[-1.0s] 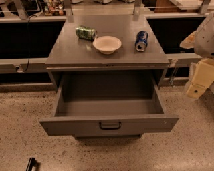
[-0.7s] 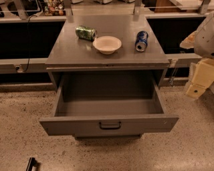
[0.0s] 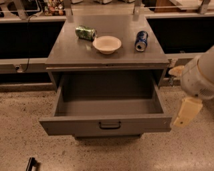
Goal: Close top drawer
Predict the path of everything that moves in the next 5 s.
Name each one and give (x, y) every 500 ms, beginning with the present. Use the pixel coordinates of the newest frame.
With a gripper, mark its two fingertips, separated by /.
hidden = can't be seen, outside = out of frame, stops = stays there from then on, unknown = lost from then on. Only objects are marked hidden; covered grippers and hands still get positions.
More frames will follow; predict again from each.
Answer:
grey top drawer: (109, 102) (109, 102) (109, 102) (109, 102) (109, 102) (109, 100) (109, 95) (109, 93) (108, 87) (108, 84) (108, 81)
robot gripper with tan fingers: (169, 72)/(174, 127) (163, 85)/(168, 130) (153, 109)/(155, 132) (145, 130)/(146, 137) (137, 133)/(138, 137) (132, 130)/(133, 133) (131, 125)/(131, 128) (132, 116)/(132, 119) (134, 111)/(134, 114) (135, 101)/(135, 104) (135, 93)/(136, 96)

